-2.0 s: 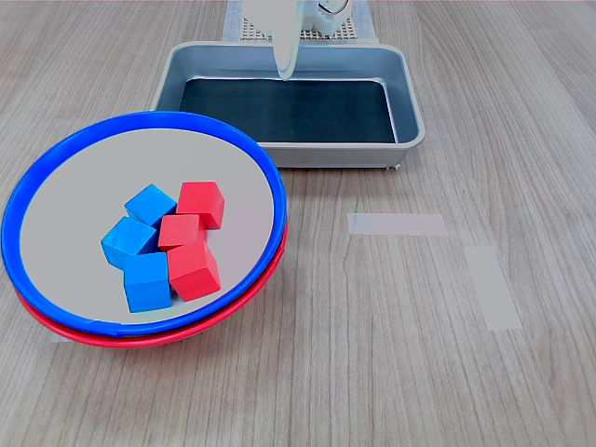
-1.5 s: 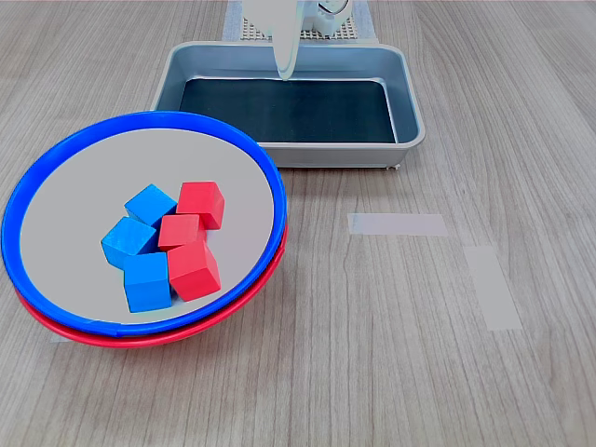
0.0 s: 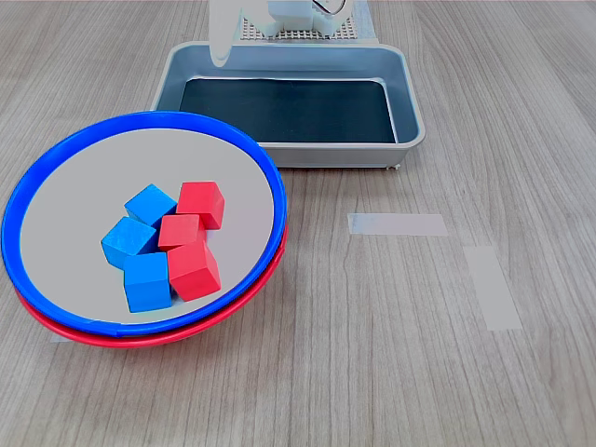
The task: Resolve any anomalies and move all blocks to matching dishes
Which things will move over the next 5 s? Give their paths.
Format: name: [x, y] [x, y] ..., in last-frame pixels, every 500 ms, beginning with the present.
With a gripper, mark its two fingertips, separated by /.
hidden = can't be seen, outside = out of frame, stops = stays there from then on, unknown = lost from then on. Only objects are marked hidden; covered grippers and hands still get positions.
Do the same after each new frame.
blue-rimmed dish: [143, 224] [143, 225] [149, 227] [193, 221] [237, 215] [327, 206] [429, 211] [447, 256] [438, 249] stops
red cube: [200, 205] [200, 205] [202, 207] [239, 198] [277, 189] [347, 174] [426, 174] [439, 221] [433, 221] stops
red cube: [182, 237] [181, 237] [184, 239] [226, 233] [267, 227] [347, 215] [438, 217] [452, 259] [444, 256] stops
red cube: [194, 270] [193, 271] [198, 275] [245, 270] [291, 265] [383, 254] [479, 253] [486, 287] [479, 282] stops
blue cube: [151, 209] [150, 209] [150, 210] [187, 203] [224, 196] [296, 189] [378, 197] [401, 241] [396, 242] stops
blue cube: [128, 244] [128, 244] [128, 247] [170, 242] [211, 237] [291, 233] [384, 240] [408, 279] [402, 276] stops
blue cube: [147, 282] [147, 283] [148, 286] [196, 283] [243, 279] [335, 275] [436, 279] [453, 314] [445, 305] stops
white robot gripper: [220, 65]/[219, 59] [164, 126]/[158, 144] [171, 151]/[164, 177] [197, 139]/[193, 166] [223, 127]/[221, 155] [273, 114]/[278, 144] [335, 121]/[351, 151] [359, 170]/[376, 196] [339, 170]/[357, 186] [361, 146]/[384, 153] [387, 157]/[431, 163]

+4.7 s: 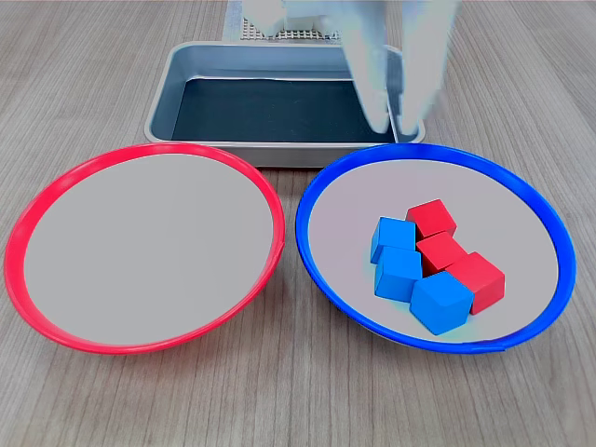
red cube: [431, 221] [432, 221] [432, 222] [429, 223] [424, 223] [389, 230] [297, 246] [206, 262] [183, 269] [178, 273] [178, 273]
blue cube: [399, 275] [399, 275] [399, 275] [395, 278] [389, 282] [389, 282] [389, 282] [389, 282] [389, 282] [389, 282] [383, 280]
white robot gripper: [380, 130]/[408, 133] [392, 175]/[446, 183] [401, 212]/[477, 223] [397, 217]/[473, 227] [394, 223]/[459, 226] [359, 221]/[413, 217] [263, 216]/[319, 220] [166, 211]/[225, 223] [272, 223]/[335, 231] [428, 239]/[496, 241] [413, 265]/[468, 245]

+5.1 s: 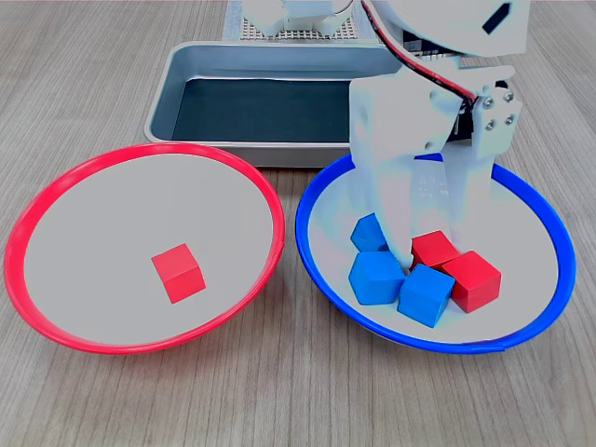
red cube: [178, 273] [178, 273] [178, 273] [168, 268] [155, 262] stops
red cube: [434, 254] [389, 201] [343, 148] [268, 207] [185, 294] stops
red cube: [471, 281] [470, 280] [468, 278] [468, 277] [468, 277] [468, 277] [468, 277] [468, 277] [454, 270] [438, 241] [343, 166]
white robot gripper: [407, 266]/[462, 247] [362, 210]/[416, 203] [316, 155]/[370, 159] [257, 153]/[313, 165] [194, 164]/[253, 184] [365, 209]/[419, 237] [456, 235]/[508, 268] [451, 245]/[508, 282] [433, 247]/[478, 279] [418, 223]/[457, 250] [326, 146]/[355, 168]

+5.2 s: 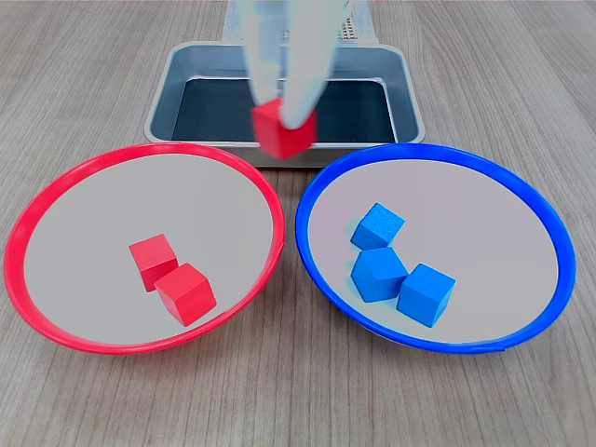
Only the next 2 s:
red cube: [284, 128] [217, 228] [198, 253] stops
white robot gripper: [267, 105]/[292, 126] [171, 185]/[214, 208] outside [293, 70]/[292, 61] [295, 78]/[293, 70]

